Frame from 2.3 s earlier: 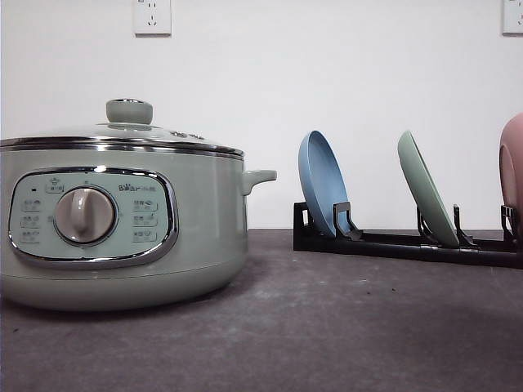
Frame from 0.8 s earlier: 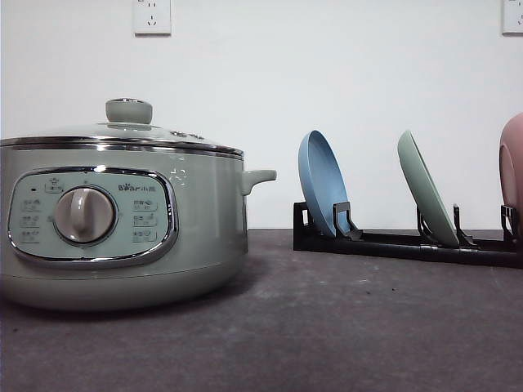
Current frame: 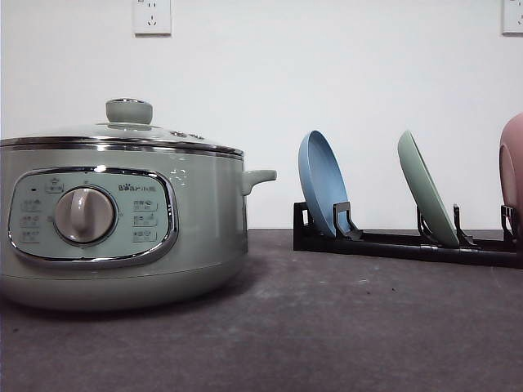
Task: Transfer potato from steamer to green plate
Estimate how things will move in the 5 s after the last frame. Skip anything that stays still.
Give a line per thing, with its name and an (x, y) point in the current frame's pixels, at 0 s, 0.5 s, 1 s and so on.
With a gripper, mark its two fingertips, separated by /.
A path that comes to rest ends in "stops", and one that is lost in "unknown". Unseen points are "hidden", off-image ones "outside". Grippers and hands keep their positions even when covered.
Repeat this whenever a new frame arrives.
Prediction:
green plate: (428, 189) (428, 189) (428, 189) (428, 189) (428, 189) (428, 189) (430, 151) (432, 118) (427, 130) (423, 141) (418, 172)
right gripper: outside outside outside outside (380, 129)/(426, 139) (391, 148)/(414, 149) (395, 108)/(409, 109) (397, 77)/(405, 76) (391, 96)/(399, 92) (384, 116)/(393, 108) (380, 159)/(388, 149)

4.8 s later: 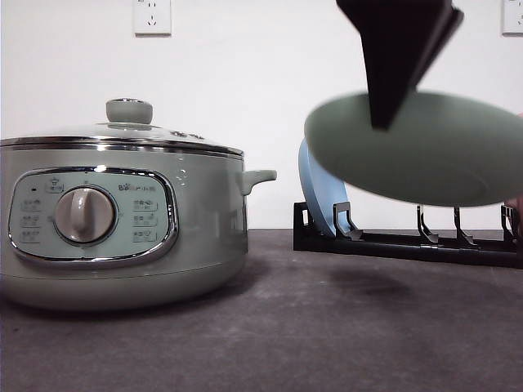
green plate: (420, 149) (414, 217) (407, 286) (406, 318) (406, 323) stops
left gripper: outside outside outside outside outside outside outside outside (78, 40)/(136, 16) (101, 94)/(158, 79) (110, 118)/(164, 107)
right gripper: (380, 129)/(389, 119) (380, 219)/(387, 208) (380, 309)/(385, 297) (372, 337)/(381, 323) (287, 129)/(321, 134) (272, 15)/(316, 19) (275, 0)/(323, 6) (276, 0)/(324, 7) stops

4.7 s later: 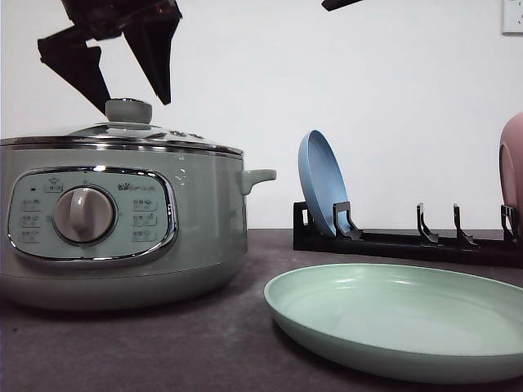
glass lid with green knob: (122, 132) (122, 132) (122, 132) (122, 132) (115, 120) (73, 74) (8, 46) (4, 49) stops
left gripper: (110, 116)/(167, 104) (111, 119)/(161, 110) (113, 122)/(156, 117) (114, 123)/(153, 121) (104, 108)/(144, 105) (78, 67)/(121, 62) outside outside outside outside outside
right gripper: (278, 0)/(325, 9) (278, 0)/(326, 9) (278, 0)/(326, 10) (278, 0)/(326, 10) (278, 0)/(326, 10) (278, 0)/(326, 10) (278, 0)/(326, 10) (269, 0)/(317, 7) (180, 6)/(228, 36) (112, 92)/(164, 114) (99, 169)/(155, 178)

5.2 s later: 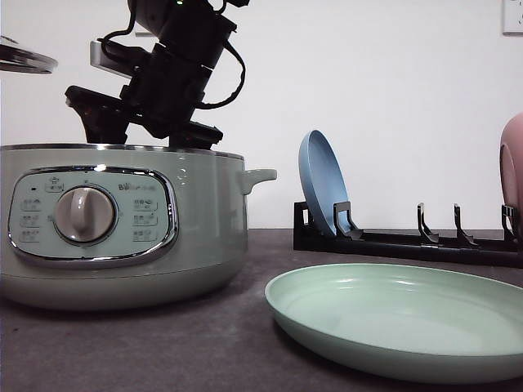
glass lid with green knob: (2, 52) (2, 52) (2, 52) (2, 51) (4, 46) (7, 42) (11, 39) (16, 35) (29, 30) (54, 46) (88, 77)
orange-brown potato: hidden hidden hidden (168, 33) hidden (401, 84) (416, 178) (424, 266) (414, 285) (410, 291) (410, 291)
right gripper: (101, 187)/(157, 194) (109, 212)/(160, 218) (115, 212)/(155, 217) (143, 35)/(190, 42) outside (369, 89)/(435, 87) (381, 181)/(447, 180) (384, 268)/(453, 265) (367, 266)/(452, 274) (362, 198)/(447, 219) (362, 86)/(440, 122)

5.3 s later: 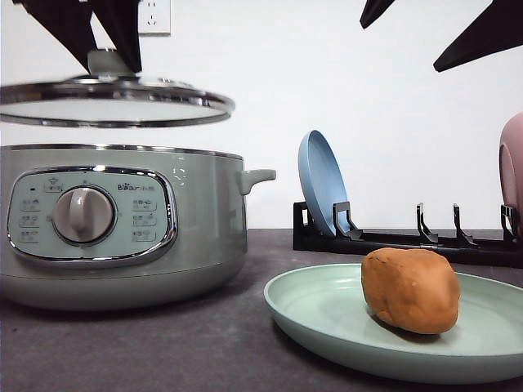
glass lid with green knob: (107, 94) (113, 108) (119, 123) (121, 130) stops
left gripper: (96, 76)/(138, 72) (103, 94)/(144, 91) (110, 114)/(150, 111) (113, 122)/(153, 120) (111, 122)/(155, 120) (105, 99)/(161, 89) (111, 20)/(165, 0) outside outside outside outside
right gripper: (363, 27)/(436, 69) (367, 31)/(441, 72) (371, 35)/(445, 74) (373, 37)/(447, 75) (373, 38)/(448, 76) (376, 44)/(451, 81) (380, 51)/(454, 91) (378, 49)/(450, 97) (420, 76)/(433, 87) (420, 76)/(430, 84) (417, 74)/(427, 82)

